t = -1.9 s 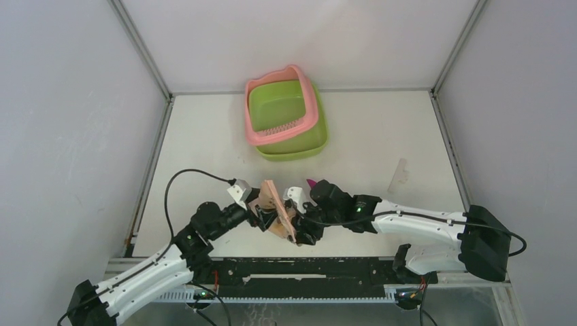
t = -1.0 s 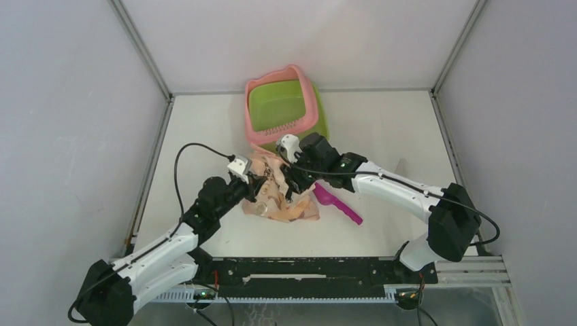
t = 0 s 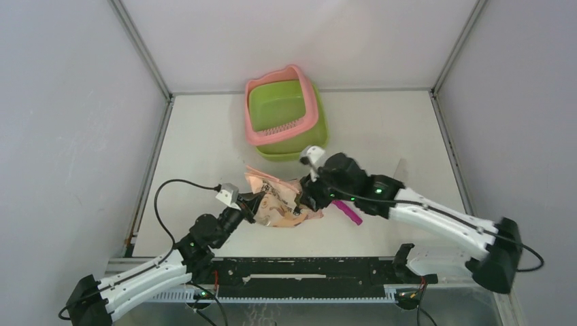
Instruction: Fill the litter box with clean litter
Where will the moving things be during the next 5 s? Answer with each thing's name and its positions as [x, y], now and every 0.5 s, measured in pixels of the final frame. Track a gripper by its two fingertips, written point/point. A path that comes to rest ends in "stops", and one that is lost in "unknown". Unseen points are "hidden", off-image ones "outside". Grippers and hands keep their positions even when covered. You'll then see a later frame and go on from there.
magenta plastic scoop: [334, 201] [334, 201] [334, 201] [334, 201] [334, 200] [335, 201] [335, 203] [342, 200] [356, 180] [375, 162] [342, 173]
robot's left gripper: [264, 191]/[264, 191] [261, 192]/[261, 192] [267, 195]/[267, 195] [266, 195]/[266, 195] [264, 196]/[264, 196] [264, 196]/[264, 196] [264, 196]/[264, 196] [263, 198]/[263, 198] [258, 198]/[261, 199] [251, 187]/[264, 197] [270, 189]/[280, 204]
robot's right gripper: [300, 201]/[307, 193] [340, 183]/[351, 186] [344, 204]/[352, 216] [350, 206]/[356, 220] [343, 209]/[347, 223] [350, 201]/[354, 216] [349, 203]/[352, 218] [357, 202]/[357, 202] [382, 165]/[383, 167] [400, 144]/[402, 145] [363, 148]/[364, 147]

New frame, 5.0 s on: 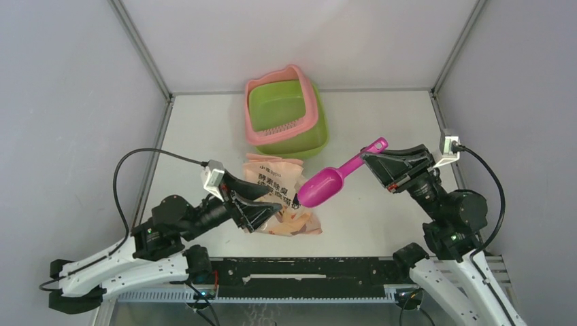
magenta plastic scoop: [339, 175] [327, 180] [322, 177] [341, 193] [343, 205] [340, 172] [336, 161] [330, 164] [324, 167] stops
robot's left gripper: [272, 188]/[283, 204] [292, 189]/[298, 205] [291, 191]/[292, 194] [283, 195]/[283, 196] [282, 198]/[283, 201] [292, 196]/[294, 203] [300, 182]/[300, 187] [306, 180]/[306, 184] [303, 178]/[303, 182] stops
robot's right gripper: [360, 150]/[360, 148] [347, 156]/[347, 154] [339, 155]/[339, 152] [350, 157]/[351, 152] [346, 170]/[348, 168] [364, 134]/[365, 134] [367, 125]/[367, 125] [357, 130]/[357, 129] [352, 135]/[352, 134] [350, 134]/[350, 134] [346, 136]/[346, 136]

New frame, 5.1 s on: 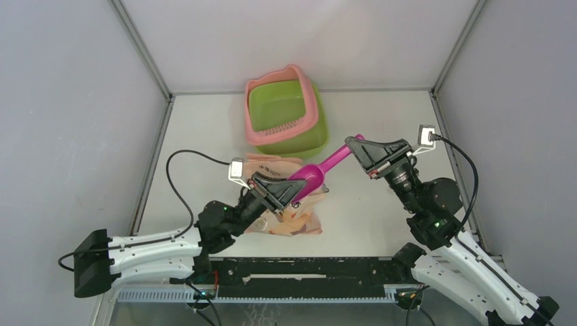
magenta plastic scoop: [322, 170] [320, 181] [318, 195] [319, 204] [318, 202] [321, 203] [324, 193] [329, 179] [343, 180] [340, 176] [334, 182]
robot's left gripper: [305, 179]/[306, 180] [303, 182]/[303, 182] [294, 196]/[295, 197] [294, 204]/[295, 205] [296, 201]/[297, 202] [300, 202]/[301, 203] [298, 199]/[300, 202] [251, 170]/[264, 176] [243, 182]/[260, 186] [238, 174]/[256, 176] [252, 179]/[267, 184]
robot's right gripper: [344, 138]/[345, 138] [348, 147]/[349, 146] [349, 172]/[351, 167] [343, 197]/[345, 196] [340, 205]/[341, 204] [337, 203]/[337, 202] [336, 202]/[336, 201] [346, 179]/[348, 179] [354, 180]/[358, 181] [349, 173]/[353, 174] [342, 178]/[346, 179]

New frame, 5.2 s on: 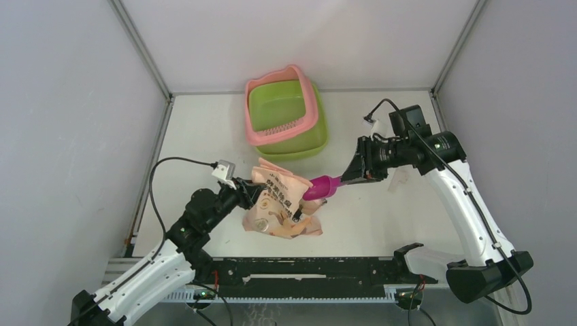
peach cat litter bag: [283, 202] [284, 204] [285, 204] [286, 203] [288, 192] [290, 185] [291, 188] [290, 191] [282, 193] [272, 194] [267, 196]
magenta plastic scoop: [332, 185] [335, 187] [324, 194] [318, 194] [319, 177] [321, 169] [322, 175] [320, 181] [313, 185] [312, 182] [318, 176]
robot's left gripper: [258, 181]/[264, 184] [261, 186]/[261, 186] [263, 185]/[263, 185] [263, 187]/[263, 187] [267, 181]/[267, 181] [267, 174]/[267, 174] [272, 179]/[272, 179] [276, 181]/[276, 181] [267, 180]/[267, 180] [248, 180]/[248, 180] [243, 182]/[243, 182]
robot's right gripper: [342, 181]/[345, 181] [345, 184]/[349, 185] [334, 191]/[338, 191] [319, 200]/[323, 200] [320, 177]/[325, 177] [326, 165]/[330, 165] [326, 177]/[330, 177] [313, 184]/[317, 184] [302, 194]/[305, 194] [306, 190]/[308, 192] [325, 170]/[326, 172]

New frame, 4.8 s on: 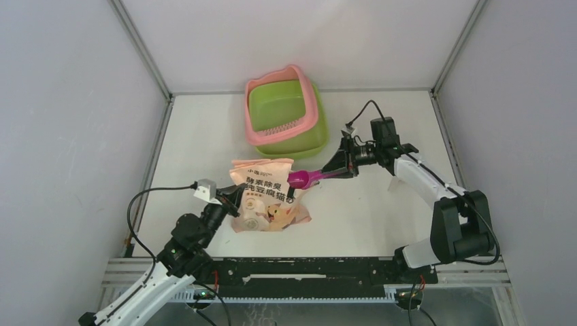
magenta plastic scoop: [317, 176] [320, 176] [319, 168] [321, 157] [317, 119] [312, 92] [309, 91] [318, 112] [330, 149] [321, 168] [314, 177]
robot's left gripper: [243, 182]/[243, 182] [242, 182]/[242, 182] [238, 182]/[238, 182] [236, 180]/[236, 180] [235, 178]/[235, 178] [233, 180]/[233, 180] [233, 180]/[233, 180] [235, 179]/[235, 179] [242, 177]/[242, 177] [247, 177]/[247, 177] [257, 172]/[257, 172]
robot's right gripper: [321, 173]/[322, 175] [329, 171]/[330, 173] [332, 167]/[333, 170] [336, 153]/[336, 155] [333, 115]/[333, 118] [316, 86]/[318, 89] [313, 96]/[318, 97] [324, 94]/[328, 94] [343, 154]/[346, 154] [330, 167]/[333, 167] [311, 180]/[314, 181]

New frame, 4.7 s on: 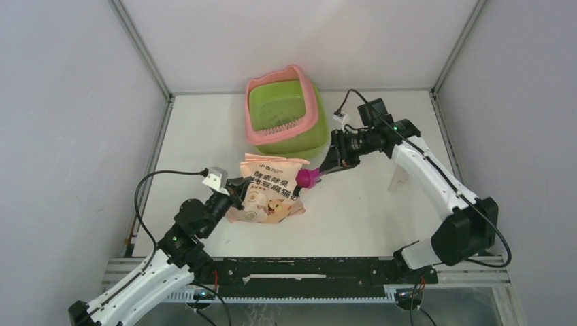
magenta plastic scoop: [316, 174] [311, 180] [306, 177] [302, 181] [315, 169] [319, 169] [319, 162] [323, 154] [319, 134] [318, 93] [312, 105]
robot's left gripper: [251, 176]/[251, 176] [262, 171]/[262, 171] [257, 170]/[257, 170] [247, 176]/[247, 176] [239, 177]/[239, 177] stops
robot's right gripper: [320, 172]/[323, 172] [302, 182]/[305, 183] [291, 184]/[293, 186] [303, 178]/[305, 180] [324, 165]/[325, 167] [332, 165]/[333, 168] [333, 159]/[333, 161] [334, 151]/[334, 154] [333, 132]/[333, 135] [325, 89]/[327, 91] [314, 106]/[318, 106]

